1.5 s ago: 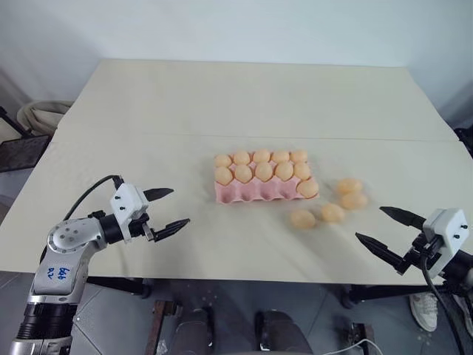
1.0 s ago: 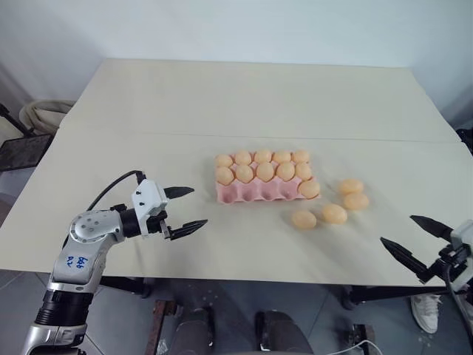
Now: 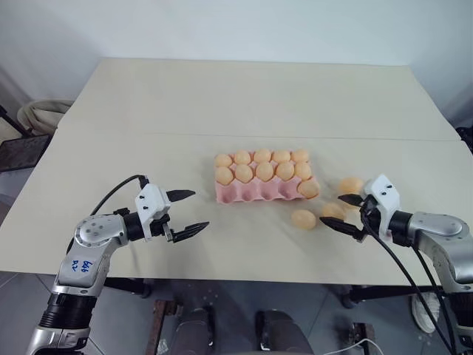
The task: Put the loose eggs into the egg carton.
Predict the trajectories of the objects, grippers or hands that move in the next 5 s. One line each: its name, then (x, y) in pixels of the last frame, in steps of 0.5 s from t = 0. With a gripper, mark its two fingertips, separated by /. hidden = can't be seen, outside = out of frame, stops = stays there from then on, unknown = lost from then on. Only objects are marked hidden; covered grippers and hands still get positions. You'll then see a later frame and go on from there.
light brown egg: (333, 213) (310, 196) (287, 180) (285, 181) (284, 183) stops
light brown egg: (355, 200) hidden hidden hidden hidden (353, 194) (352, 194) (324, 187) (279, 173) (263, 186) (265, 186)
light brown egg: (351, 186) (351, 185) (350, 183) (347, 181) (345, 180) (344, 180) (344, 175) hidden hidden hidden (343, 188)
left gripper: (196, 193)/(210, 223) (189, 193)/(204, 222) (182, 193)/(199, 221) (185, 190)/(201, 219) (190, 188)/(204, 217) (191, 190)/(205, 219) (182, 193)/(199, 221) (178, 193)/(195, 222) (175, 194)/(194, 222) (174, 194)/(193, 220) (195, 187)/(211, 216)
right gripper: (337, 197)/(319, 217) (314, 184)/(298, 201) (292, 172)/(278, 185) (320, 180)/(303, 198) (357, 193)/(336, 213) (380, 196)/(358, 215) (364, 191)/(342, 206) (332, 183)/(315, 196) (288, 169)/(272, 184) (268, 172)/(258, 192) (313, 180)/(299, 207)

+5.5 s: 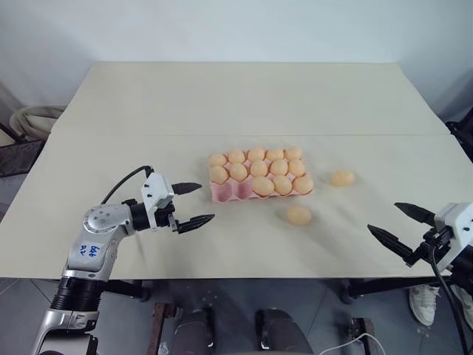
light brown egg: (298, 215) (299, 216) (298, 220) (276, 202) (239, 184) (244, 190) (240, 189) stops
light brown egg: (342, 178) (342, 180) (349, 183) (346, 179) (344, 180) hidden (343, 181) (341, 180) (337, 180) (334, 179) (246, 165)
left gripper: (202, 186)/(215, 214) (182, 194)/(197, 222) (173, 197)/(190, 225) (175, 196)/(192, 224) (176, 193)/(194, 221) (185, 189)/(203, 217) (201, 185)/(215, 213) (197, 185)/(211, 213) (188, 187)/(204, 214) (180, 188)/(197, 215) (166, 193)/(186, 218)
right gripper: (393, 203)/(367, 225) (344, 194)/(327, 219) (298, 207)/(287, 231) (280, 194)/(268, 210) (247, 171)/(234, 192) (286, 173)/(270, 200) (388, 191)/(359, 208) (376, 183)/(350, 199) (359, 179)/(336, 193) (341, 174)/(323, 187) (253, 159)/(236, 177)

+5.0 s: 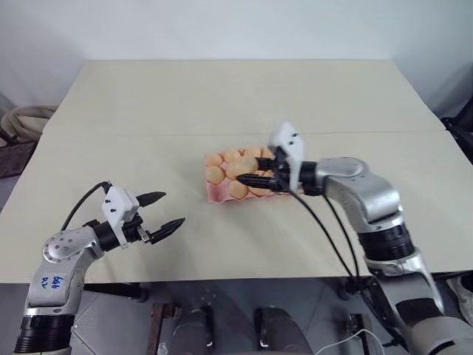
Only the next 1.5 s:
light brown egg: (246, 165) (222, 182) (223, 192) (221, 192)
right gripper: (253, 159)/(236, 177) (229, 172)/(215, 193) (265, 172)/(252, 202) (347, 188)/(327, 211)

